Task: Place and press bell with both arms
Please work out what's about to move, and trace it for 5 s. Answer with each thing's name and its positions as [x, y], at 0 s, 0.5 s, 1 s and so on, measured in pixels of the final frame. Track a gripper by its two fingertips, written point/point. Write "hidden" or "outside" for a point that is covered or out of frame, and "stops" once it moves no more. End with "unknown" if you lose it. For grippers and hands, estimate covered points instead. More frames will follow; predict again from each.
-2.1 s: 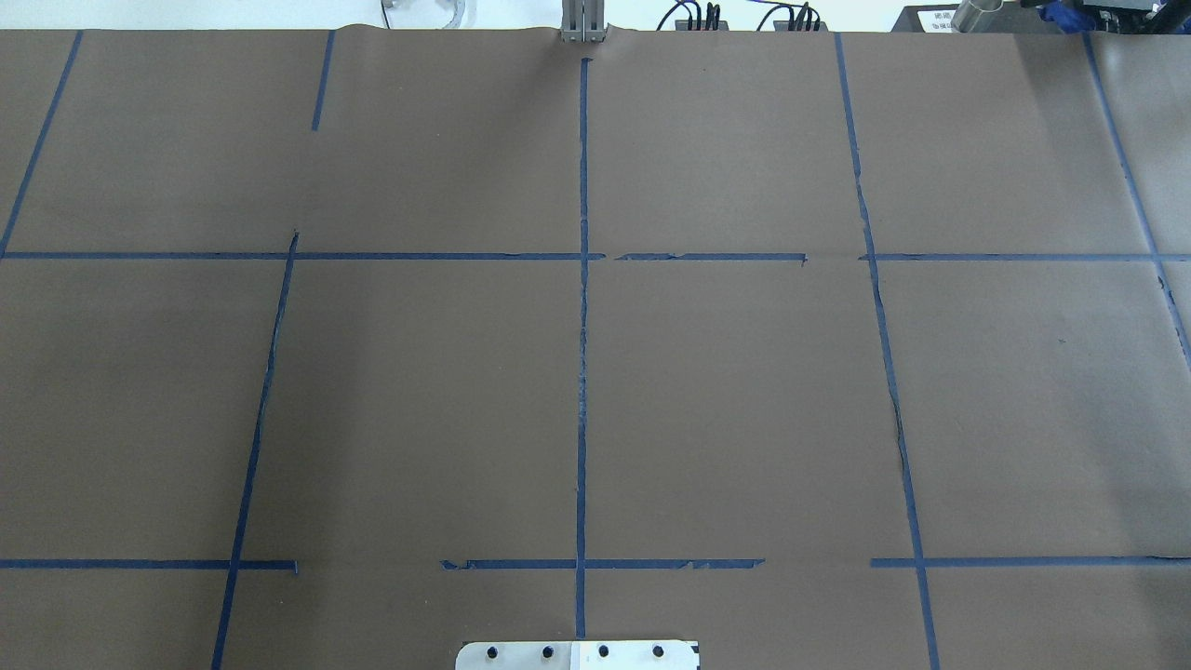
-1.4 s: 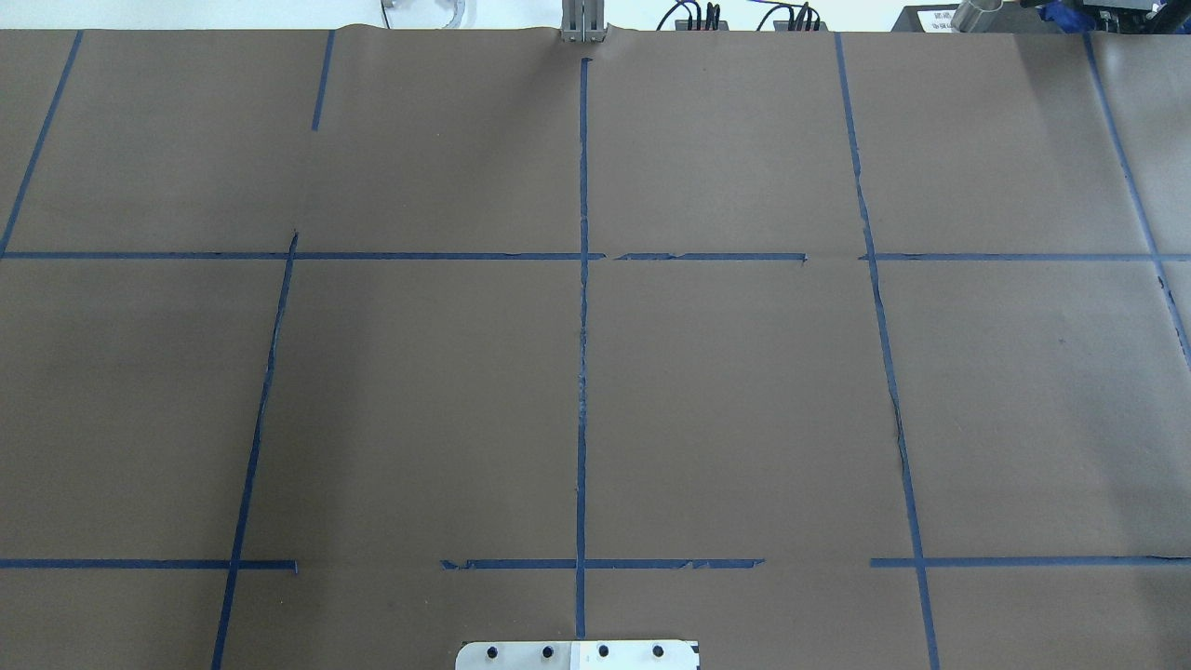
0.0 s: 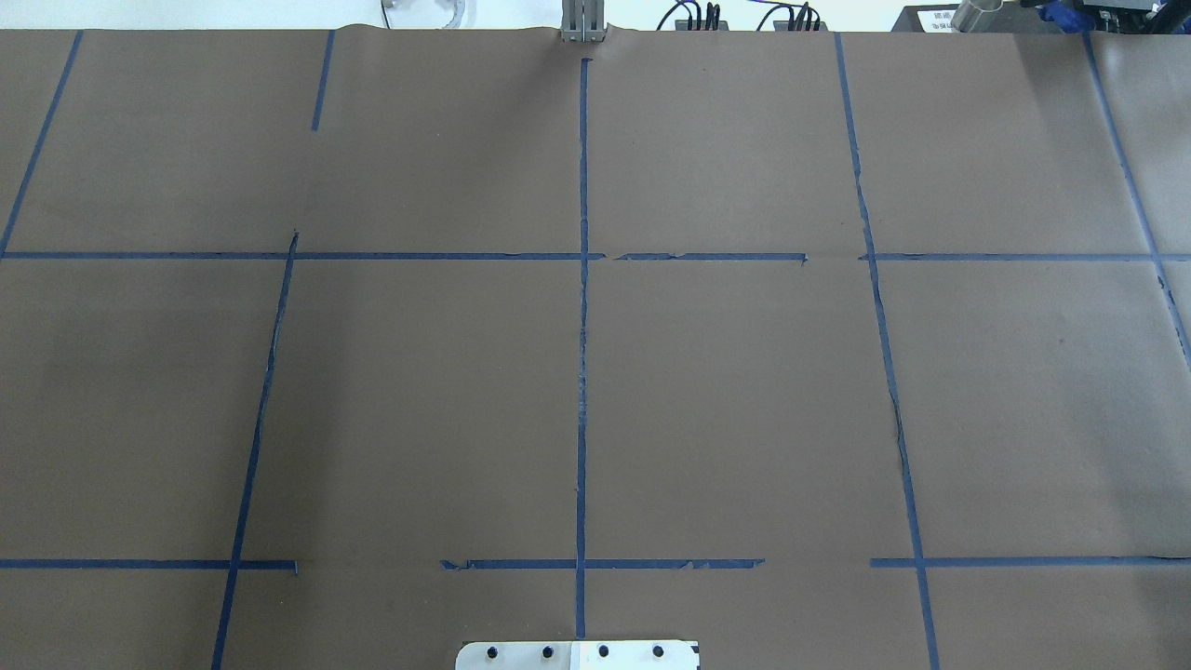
light blue bell: hidden hidden hidden hidden hidden hidden hidden hidden hidden [8, 486] [177, 455]
robot's left gripper: outside outside outside outside outside outside outside outside outside outside [244, 453]/[284, 443]

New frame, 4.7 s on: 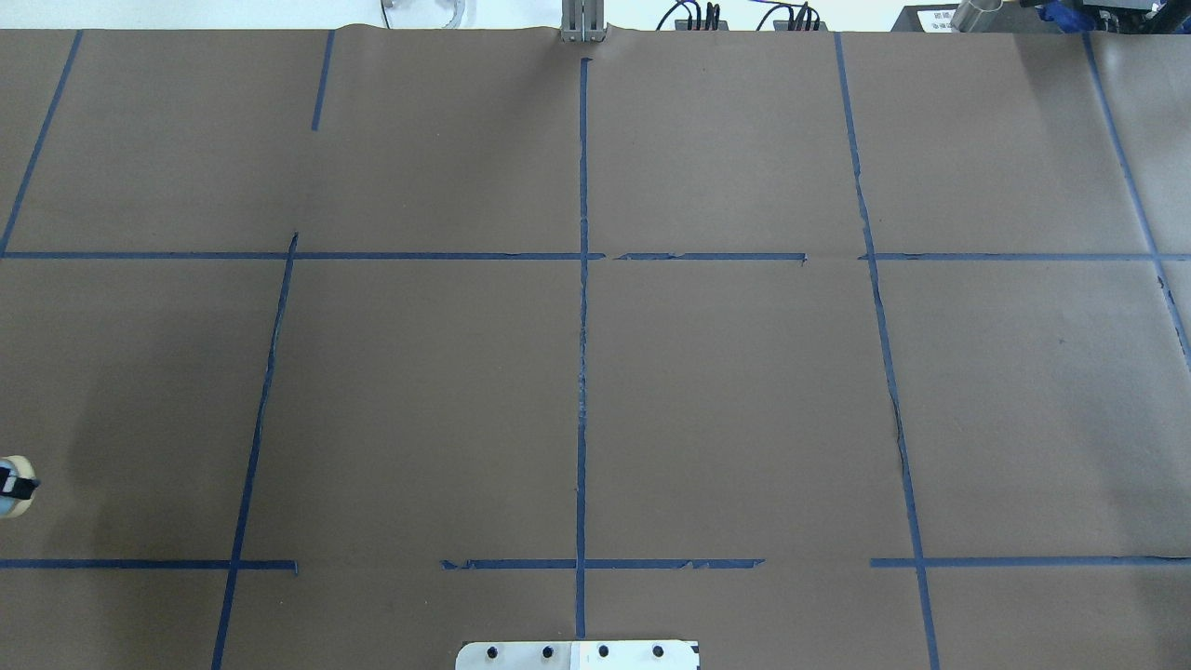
light blue bell: [8, 486] [320, 429] [545, 338] [568, 333] [583, 330] stops
robot's left gripper: [81, 474]/[119, 472] [365, 421]/[409, 407] [521, 347]/[567, 333] [554, 337]/[598, 323] [560, 337]/[604, 323] [552, 336]/[614, 316] [550, 324]/[617, 298] [484, 345]/[557, 317] [398, 349]/[473, 320] [297, 366]/[376, 342] [269, 380]/[350, 356]
robot's right gripper: outside outside outside outside outside outside outside [1072, 285]/[1140, 288] [713, 310]/[789, 326] [572, 319]/[635, 338] [574, 321]/[574, 321]

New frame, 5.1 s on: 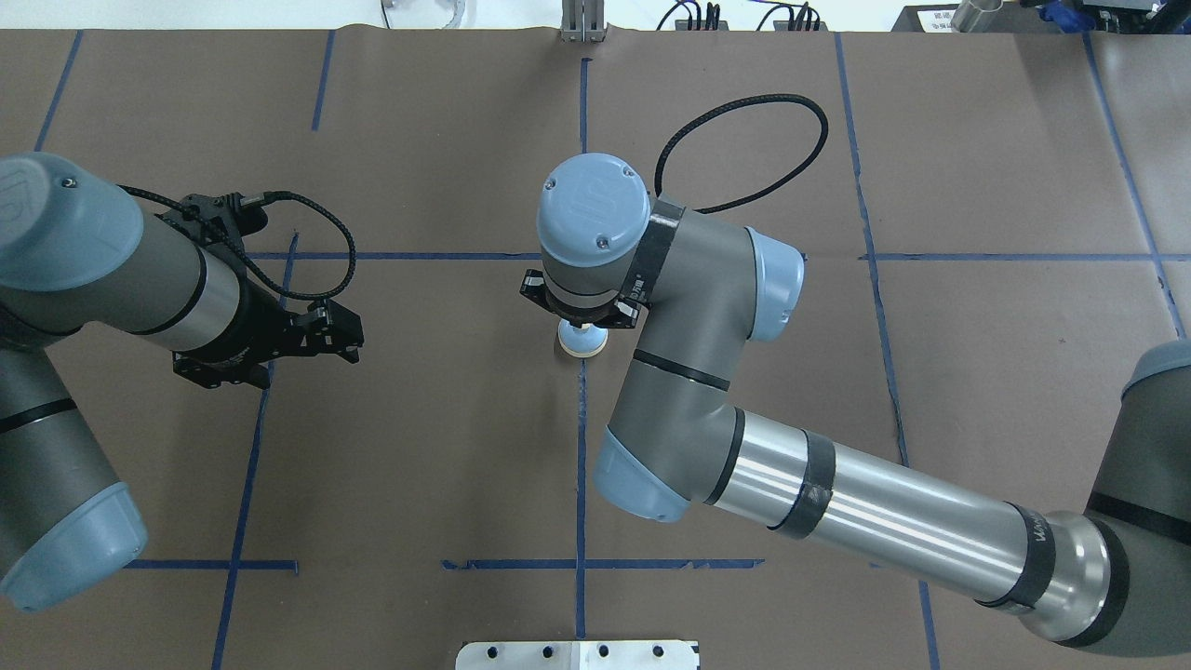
robot's left gripper: [266, 382]/[348, 358] [265, 384]/[347, 360] [265, 383]/[346, 359] [265, 381]/[347, 357] [266, 381]/[348, 357] [265, 382]/[348, 358] [264, 383]/[347, 359] [264, 385]/[346, 361] [262, 383]/[344, 362] [175, 373]/[262, 370] outside/[60, 356]
robot's right gripper: [570, 317]/[570, 317] [581, 314]/[581, 314] [582, 324]/[582, 324] [579, 320]/[579, 320] [578, 320]/[578, 320] [580, 323]/[580, 323] [580, 326]/[580, 326] [581, 313]/[581, 313] [694, 313]/[694, 313] [856, 303]/[885, 308] [1060, 279]/[1135, 280]

